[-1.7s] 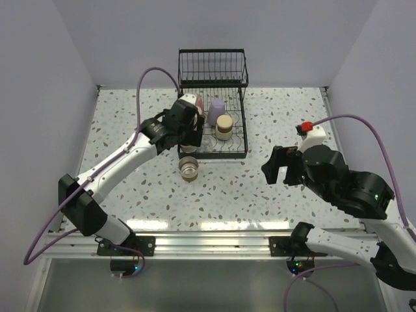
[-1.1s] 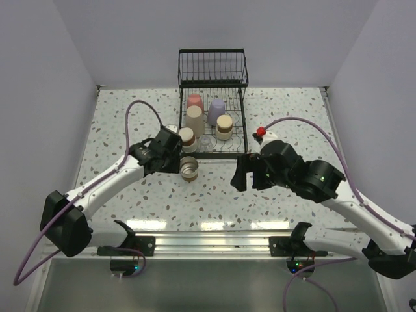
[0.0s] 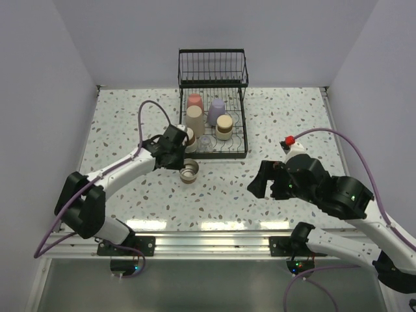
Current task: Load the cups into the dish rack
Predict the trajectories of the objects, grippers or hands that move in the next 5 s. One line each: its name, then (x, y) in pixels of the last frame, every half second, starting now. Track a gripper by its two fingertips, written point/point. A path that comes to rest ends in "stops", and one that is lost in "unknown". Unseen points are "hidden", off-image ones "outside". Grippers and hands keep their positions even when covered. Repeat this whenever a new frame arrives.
cream metal cup with brown band: (189, 170) (204, 139) (204, 125) (199, 124) (198, 123) (193, 126) (193, 132) (207, 130) (226, 123) (236, 127) (234, 136)
robot's left gripper: (180, 166)/(181, 166) (193, 133)/(193, 133) (190, 119)/(190, 119) (188, 122)/(188, 122) (189, 121)/(189, 121) (186, 125)/(186, 125) (188, 128)/(186, 127) (180, 133)/(186, 129) (150, 148)/(169, 141) (124, 159)/(149, 154) (107, 167)/(134, 163)
robot's right gripper: (248, 187)/(270, 186) (236, 161)/(256, 161) (230, 105)/(234, 115) (220, 107)/(222, 117) (201, 117)/(205, 124) (199, 121)/(202, 126) (198, 127)/(203, 130) (211, 127)/(219, 129) (231, 115)/(245, 115) (231, 127)/(249, 127) (225, 132)/(242, 130)

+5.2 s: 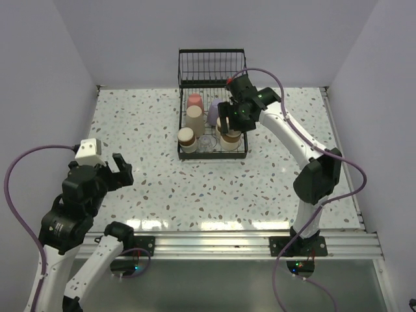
robot's left gripper: (103, 169)/(130, 165) (100, 171)/(127, 167) (100, 172)/(127, 168) (99, 173)/(127, 168) (99, 173)/(127, 168) (102, 172)/(129, 168) (105, 162)/(133, 158) (115, 158)/(140, 152) (119, 159)/(142, 154) (116, 150)/(138, 145) (120, 152)/(143, 150)
robot's right gripper: (224, 133)/(241, 131) (224, 133)/(241, 131) (225, 136)/(241, 134) (227, 139)/(243, 138) (228, 140)/(246, 139) (230, 132)/(252, 132) (262, 132)/(287, 133) (283, 176)/(304, 177) (300, 192)/(322, 194) (300, 195)/(322, 197) (292, 190)/(313, 192)

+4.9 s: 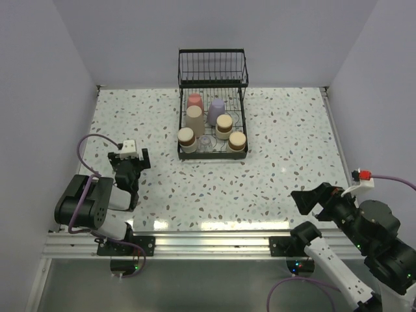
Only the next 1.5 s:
robot's right gripper: (293, 190)/(314, 192) (284, 188)/(304, 190) (270, 186)/(287, 184) (273, 189)/(289, 186)

